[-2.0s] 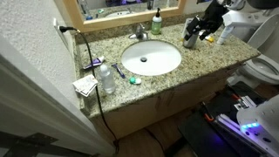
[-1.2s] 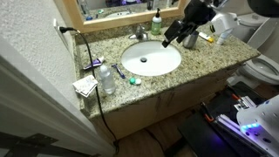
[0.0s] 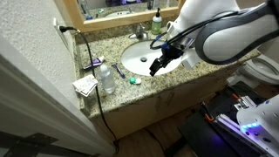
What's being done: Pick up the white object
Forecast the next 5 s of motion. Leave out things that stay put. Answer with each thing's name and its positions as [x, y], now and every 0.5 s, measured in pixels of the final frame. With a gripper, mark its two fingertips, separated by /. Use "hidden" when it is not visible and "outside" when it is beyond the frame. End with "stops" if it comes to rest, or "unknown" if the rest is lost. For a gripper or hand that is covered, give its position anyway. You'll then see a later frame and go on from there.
gripper: [162, 66]/[152, 74] [155, 69]/[146, 77] [149, 71]/[141, 81] [149, 74]/[140, 83] [150, 75]/[141, 84] [148, 66]/[137, 75] [154, 56]/[141, 64] [142, 70]/[131, 76] [144, 75]/[133, 82] stops

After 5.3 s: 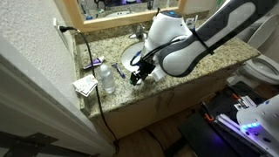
green lens case cap: [133, 80] [127, 79] [125, 78] [124, 78] [124, 78] [124, 78] [124, 78] hidden hidden [124, 78] [124, 78]
gripper: [142, 79]/[134, 84] [138, 82]/[135, 84] [137, 82]/[137, 82] [138, 78]/[132, 83] [140, 77]/[129, 85] [139, 79]/[129, 86] [139, 78]/[128, 86] [138, 77]/[127, 85] [138, 70]/[127, 78] [139, 80]/[127, 87] [138, 82]/[129, 87]

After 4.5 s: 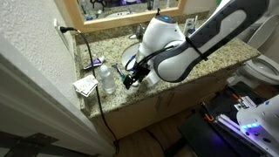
gripper: [139, 80]/[127, 88] [138, 82]/[129, 87] [137, 82]/[133, 85] [141, 83]/[134, 88] [144, 80]/[133, 88] [142, 80]/[133, 86] [143, 82]/[134, 88] [140, 84]/[136, 87] [142, 84]/[138, 87] [146, 81]/[135, 88] [146, 81]/[135, 88]

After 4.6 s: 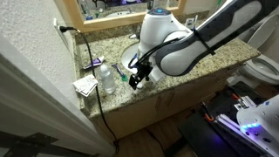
gripper: [146, 80]/[135, 88] [145, 81]/[135, 88] [142, 84]/[138, 87] [141, 82]/[137, 85] [142, 80]/[137, 83] [143, 84]/[138, 87] [145, 80]/[135, 87] [144, 81]/[135, 87] [144, 80]/[135, 87] [146, 78]/[134, 87] [145, 78]/[133, 86]

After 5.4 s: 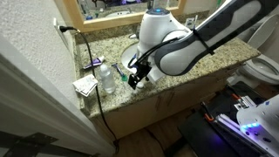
gripper: [146, 80]/[134, 88] [144, 82]/[136, 88] [143, 84]/[139, 87] [143, 83]/[139, 86] [145, 83]/[138, 87] [146, 79]/[134, 87] [144, 82]/[136, 87] [141, 84]/[139, 85] [143, 84]/[140, 85] [143, 79]/[134, 85] [144, 78]/[132, 86]

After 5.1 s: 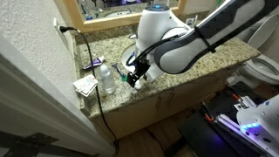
gripper: [144, 78]/[133, 86] [141, 82]/[136, 85] [142, 82]/[134, 87] [145, 80]/[133, 88] [144, 81]/[134, 88] [141, 84]/[136, 87] [139, 85]/[138, 85] [142, 82]/[135, 87] [143, 78]/[131, 86] stops

